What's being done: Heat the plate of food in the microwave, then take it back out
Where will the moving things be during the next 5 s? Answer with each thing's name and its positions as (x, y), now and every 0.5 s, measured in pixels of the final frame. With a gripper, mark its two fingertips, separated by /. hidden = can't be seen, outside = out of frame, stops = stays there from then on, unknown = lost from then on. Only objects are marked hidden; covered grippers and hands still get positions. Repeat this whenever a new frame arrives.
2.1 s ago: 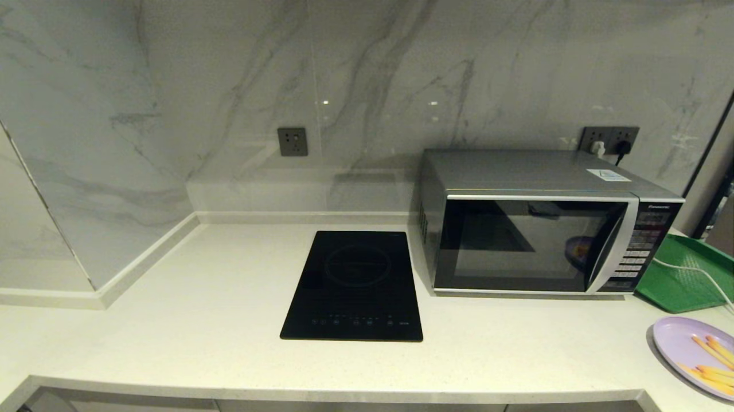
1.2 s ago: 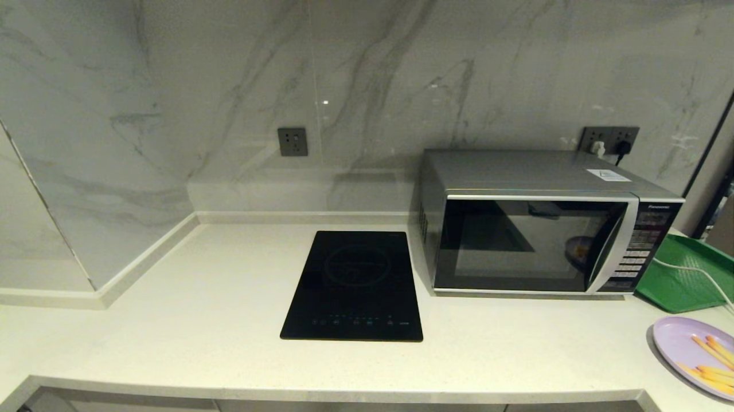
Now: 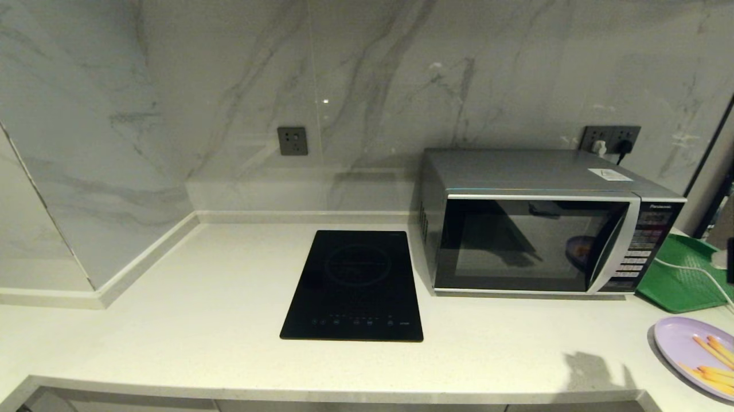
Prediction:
robot's right gripper: (716, 256)/outside (632, 264)/(692, 262) (593, 264)/(651, 262) (603, 250)/(662, 254) (609, 243)/(667, 251) (605, 236)/(660, 245) (624, 239)/(680, 252) (631, 248)/(689, 263) (634, 244)/(695, 260) (637, 244)/(701, 260) (605, 236)/(662, 248)

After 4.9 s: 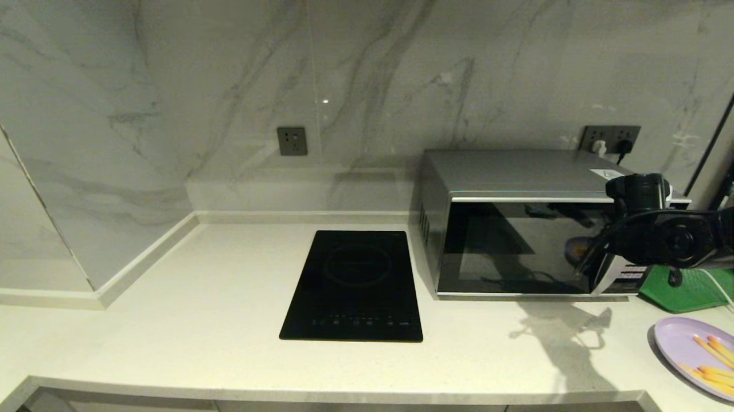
silver microwave: (548, 224) (549, 224) (554, 225) (557, 227) (558, 230) (560, 233) stops
microwave door with dark glass: (536, 248) (536, 249) (547, 252) (552, 256) (559, 261) (567, 267) (573, 271) (576, 274) (583, 277) stops
robot's right gripper: (609, 237)/(668, 250) (618, 239)/(674, 253) (642, 245)/(701, 262) (651, 249)/(714, 269) (654, 255)/(719, 275) (663, 262)/(730, 286) (678, 271)/outside (656, 284)/(730, 308) (695, 279)/outside outside (730, 200)/(732, 201)

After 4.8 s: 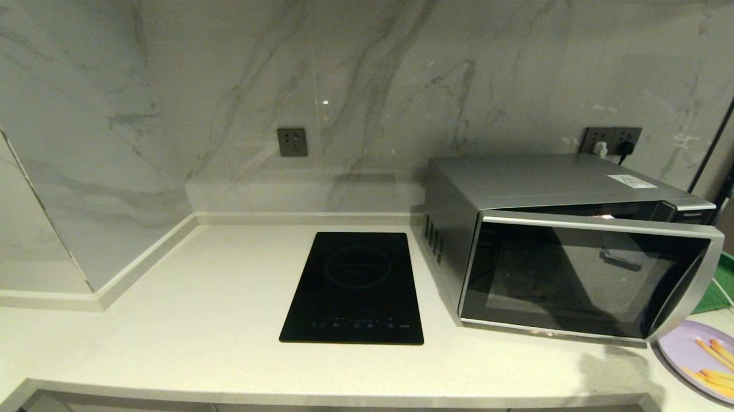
microwave door with dark glass: (584, 278) (585, 278) (585, 278) (589, 281) (598, 287) (600, 291) (606, 306) (608, 325) (596, 339) (569, 346) (544, 347)
robot's right gripper: outside (689, 199)/(690, 200) (680, 219)/(681, 220) (685, 234)/(687, 235) (698, 230)/(699, 231) (710, 239)/(712, 240) (720, 266)/(722, 267) outside outside outside (724, 321)/(725, 321)

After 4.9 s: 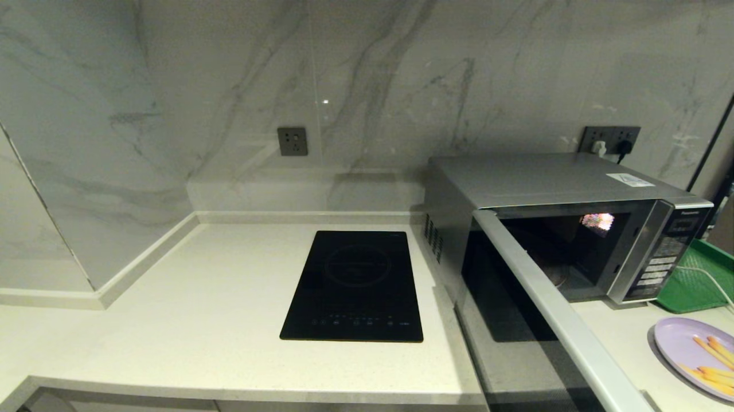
microwave door with dark glass: (544, 347) (544, 347) (544, 347) (523, 342) (493, 335) stops
robot's right gripper: outside (604, 256)/(605, 257) (510, 226)/(511, 226) (480, 229)/(481, 229) (472, 220)/(473, 220) (466, 213)/(467, 213) (466, 212)/(467, 212) (503, 221)/(504, 221) (589, 216)/(590, 216) outside outside

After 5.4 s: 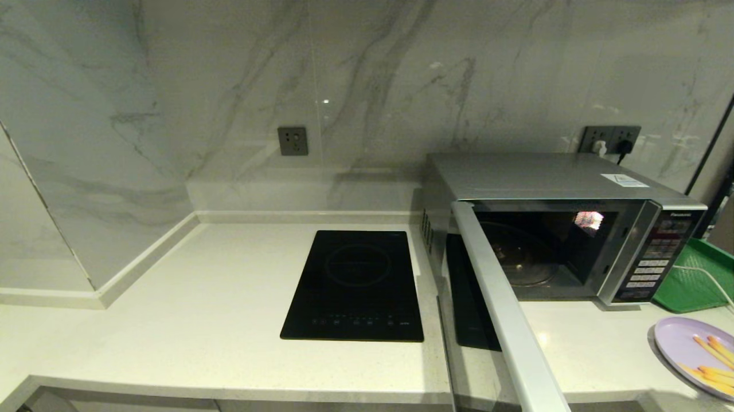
robot's right gripper: outside outside/(529, 260) outside outside outside outside outside outside outside outside outside

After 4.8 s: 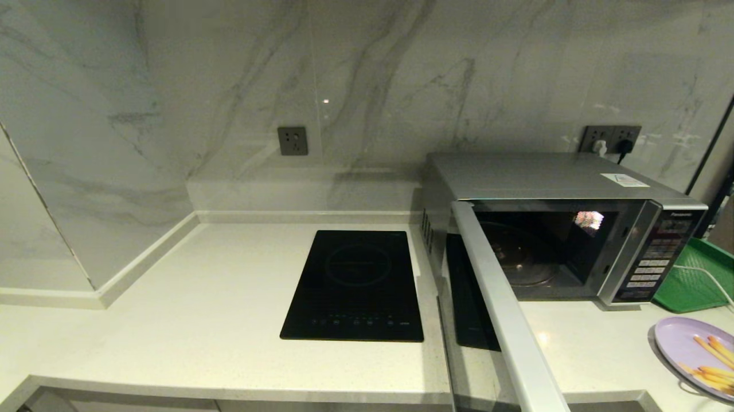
purple plate of fries: (711, 359) (715, 363) (718, 366) (705, 367) (692, 366) (657, 349) (604, 312) (565, 289) (538, 270) (516, 253) (509, 255)
robot's right gripper: outside outside outside outside outside (724, 387)/(725, 388) (659, 342)/(660, 343) (616, 314)/(617, 316) (583, 292)/(585, 293) (557, 276)/(558, 277) (545, 276)/(546, 277)

